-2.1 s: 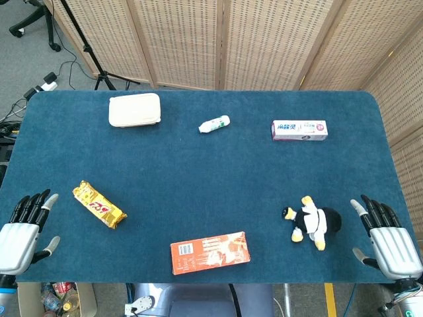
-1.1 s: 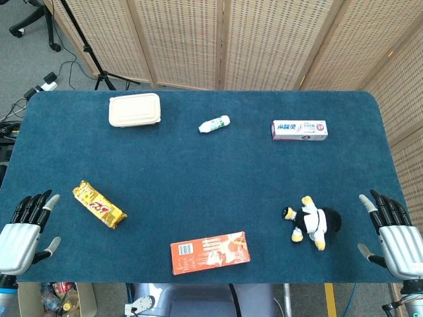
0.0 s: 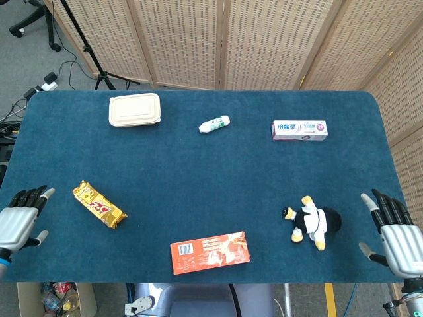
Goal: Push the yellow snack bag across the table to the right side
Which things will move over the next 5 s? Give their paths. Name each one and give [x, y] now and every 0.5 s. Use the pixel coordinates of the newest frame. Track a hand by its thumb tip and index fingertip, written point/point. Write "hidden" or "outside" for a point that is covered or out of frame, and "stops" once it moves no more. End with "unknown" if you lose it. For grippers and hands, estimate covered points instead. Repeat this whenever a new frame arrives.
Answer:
yellow snack bag: [100, 205] [100, 205] [100, 205] [100, 205] [100, 205] [100, 205] [103, 203] [106, 199] [109, 195] [115, 189] [121, 183]
left robot hand: [47, 232]/[54, 190] [59, 227]/[68, 187] [67, 222]/[81, 185] [74, 217]/[91, 183] [83, 217]/[102, 184] [89, 216]/[108, 183] [97, 213]/[115, 180] [102, 209]/[120, 176] [105, 205]/[122, 172] [112, 199]/[128, 166] [119, 194]/[133, 160]
right robot hand: [360, 244]/[362, 194] [359, 244]/[361, 195] [360, 242]/[361, 194] [361, 240]/[363, 192] [361, 240]/[364, 192] [362, 239]/[365, 192] [359, 240]/[361, 192] [357, 241]/[357, 194] [355, 241]/[355, 194] [354, 240]/[353, 194] [353, 238]/[352, 193]

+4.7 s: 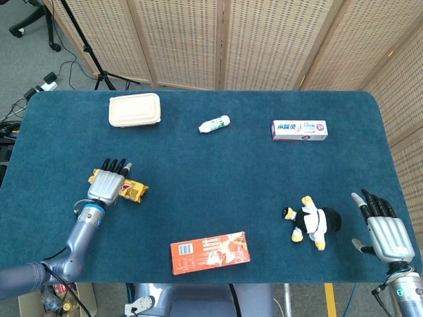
yellow snack bag: [118, 186] [123, 181] [127, 175] [130, 171] stops
left robot hand: [116, 196]/[131, 163] [121, 192]/[134, 159] [125, 187]/[136, 153] [130, 183]/[141, 149] [134, 182]/[145, 149] [133, 188]/[136, 154] [120, 192]/[115, 161] [104, 186]/[94, 161] [94, 179]/[83, 157] [101, 178]/[91, 158] [108, 175]/[98, 155]
right robot hand: [353, 240]/[352, 193] [353, 238]/[352, 192] [351, 236]/[351, 191] [351, 235]/[351, 190] [351, 235]/[351, 190] [349, 237]/[348, 191] [347, 238]/[346, 192] [346, 239]/[344, 193] [344, 240]/[341, 194] stops

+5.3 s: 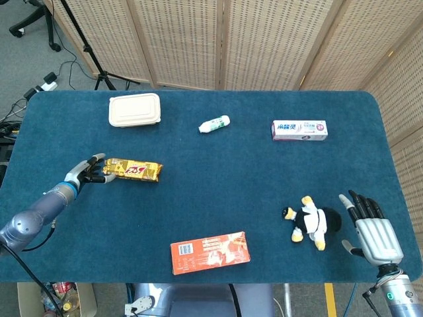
yellow snack bag: [132, 170] [141, 171] [155, 172] [166, 173] [174, 173] [183, 173] [194, 174] [205, 175] [216, 177] [222, 176] [228, 176]
left robot hand: [115, 176]/[104, 155] [127, 179]/[118, 159] [139, 182]/[131, 161] [150, 185]/[143, 164] [158, 185]/[151, 164] [166, 186]/[159, 165] [177, 189]/[170, 166] [188, 191]/[180, 168] [198, 193]/[191, 169] [206, 191]/[199, 167] [212, 193]/[205, 168]

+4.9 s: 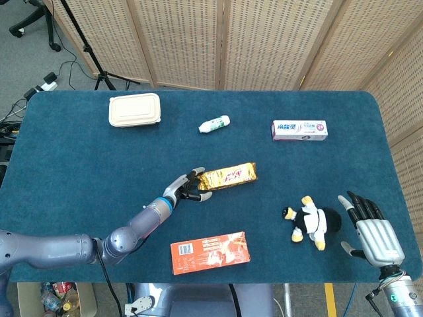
left robot hand: [211, 193]/[204, 168] [215, 194]/[209, 167] [183, 186]/[176, 151] [132, 193]/[129, 154] [94, 216]/[93, 176] [77, 234]/[74, 195] [81, 237]/[77, 197] stops
right robot hand: [342, 242]/[338, 196] [341, 243]/[338, 197] [340, 244]/[336, 198] [336, 246]/[330, 200] [332, 246]/[325, 201] [327, 246]/[318, 201] [303, 233]/[284, 195] [263, 223]/[237, 197] [242, 215]/[213, 194] [234, 207]/[202, 191] [232, 205]/[190, 196]

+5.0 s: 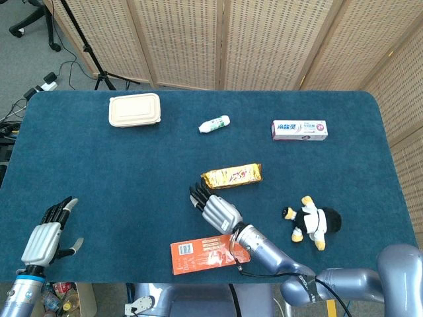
yellow snack bag: [232, 176] [232, 176] [232, 176] [232, 176] [232, 176] [241, 174] [255, 171] [267, 170] [279, 169] [291, 171] [298, 171]
left robot hand: [82, 238]/[77, 199] [84, 240]/[79, 200] [86, 241]/[82, 202] [88, 243]/[85, 204] [89, 245]/[86, 206] stops
right robot hand: [232, 205]/[190, 196] [231, 201]/[191, 192] [229, 199]/[188, 189] [229, 197]/[191, 187] [235, 191]/[198, 180] [245, 183]/[208, 169] [258, 181]/[223, 165] [269, 180]/[234, 163] [281, 178]/[247, 161] [293, 179]/[260, 161] [299, 180]/[266, 161]

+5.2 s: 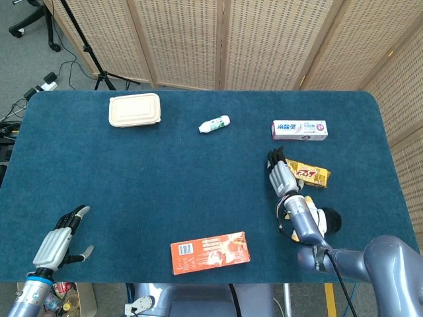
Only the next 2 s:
right robot hand: [301, 180]/[268, 161] [270, 174]/[239, 148] [262, 185]/[233, 158] [289, 207]/[268, 171] [325, 226]/[313, 186]

